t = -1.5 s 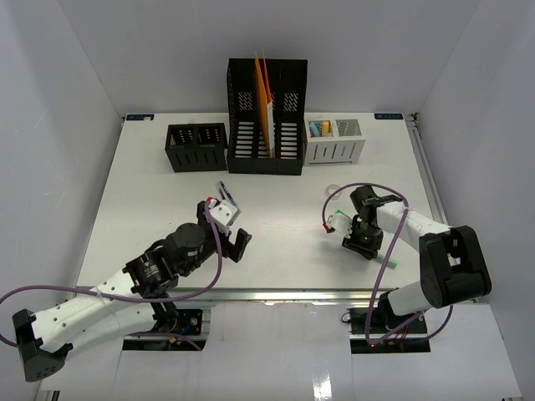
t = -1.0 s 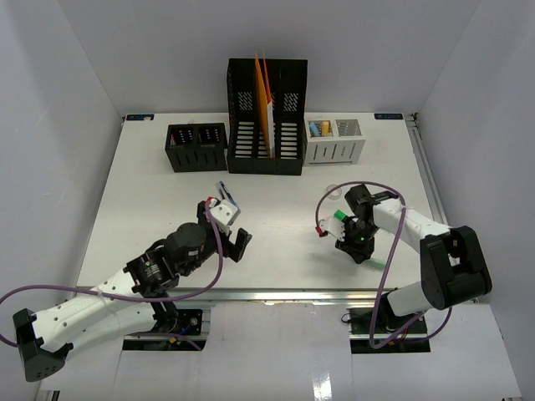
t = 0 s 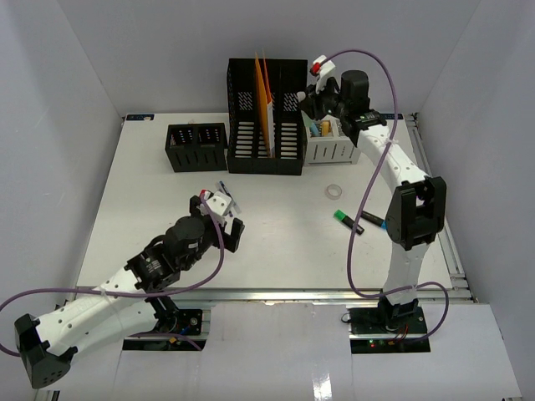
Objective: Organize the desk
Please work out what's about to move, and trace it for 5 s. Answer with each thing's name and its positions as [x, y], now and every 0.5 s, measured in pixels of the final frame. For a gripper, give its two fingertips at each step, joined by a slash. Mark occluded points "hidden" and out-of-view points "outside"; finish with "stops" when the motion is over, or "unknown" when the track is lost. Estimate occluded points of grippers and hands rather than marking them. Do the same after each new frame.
pale green highlighter: [306, 110] [312, 117] [319, 124] stops
black highlighter with blue cap: [376, 221] [376, 221] [376, 221] [376, 221] [376, 221] [376, 221] [376, 221] [376, 221] [375, 219] [367, 173] [356, 128]
robot's right gripper: [300, 105]/[303, 102] [320, 108]/[323, 107] [316, 116]/[321, 114] [325, 128]/[341, 119] [347, 190]/[361, 172] [375, 224]/[385, 208] [379, 234]/[387, 220] [378, 230]/[386, 217] [370, 221]/[373, 215] [359, 184]/[363, 179] [352, 119]/[359, 116]

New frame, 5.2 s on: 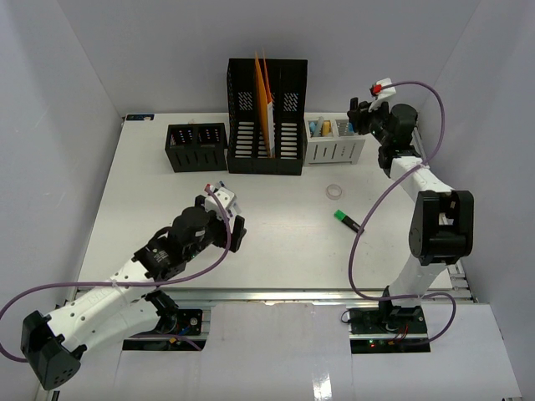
black highlighter with blue cap: [352, 119] [345, 126] [341, 131] [341, 131] [341, 131] [341, 131] [341, 131] hidden [341, 131] [341, 131] hidden
black highlighter with green cap: [349, 222] [349, 222] [349, 222] [349, 222] [349, 222] [349, 222] [346, 220] [345, 140] [344, 118] [350, 114] hidden
robot's left gripper: [221, 215]/[245, 229] [223, 215]/[247, 230] [239, 218]/[260, 232] [260, 233]/[279, 226] [272, 230]/[288, 216] [261, 222]/[279, 211] [231, 193]/[256, 199] [210, 213]/[235, 220] [207, 213]/[232, 218] [204, 212]/[230, 216] [224, 215]/[246, 217]
robot's right gripper: [349, 112]/[357, 109] [346, 112]/[354, 110] [338, 119]/[356, 112] [341, 200]/[357, 183] [345, 225]/[360, 208] [339, 225]/[349, 214] [339, 221]/[343, 216] [337, 136]/[343, 130] [338, 116]/[344, 112] [347, 109]/[354, 107] [338, 121]/[358, 113]

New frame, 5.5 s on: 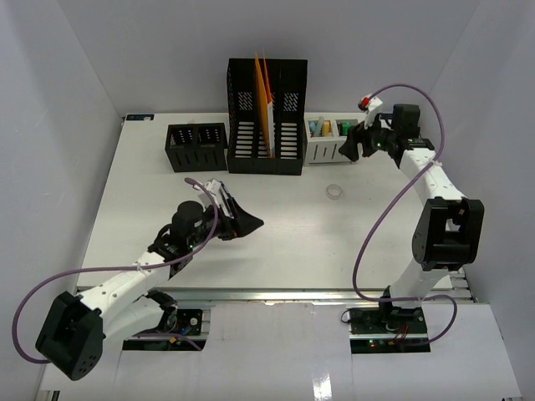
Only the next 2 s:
robot's right gripper: [339, 150]/[354, 140] [331, 196]/[343, 190] [330, 194]/[343, 188] [329, 186]/[343, 180] [335, 186]/[342, 184]

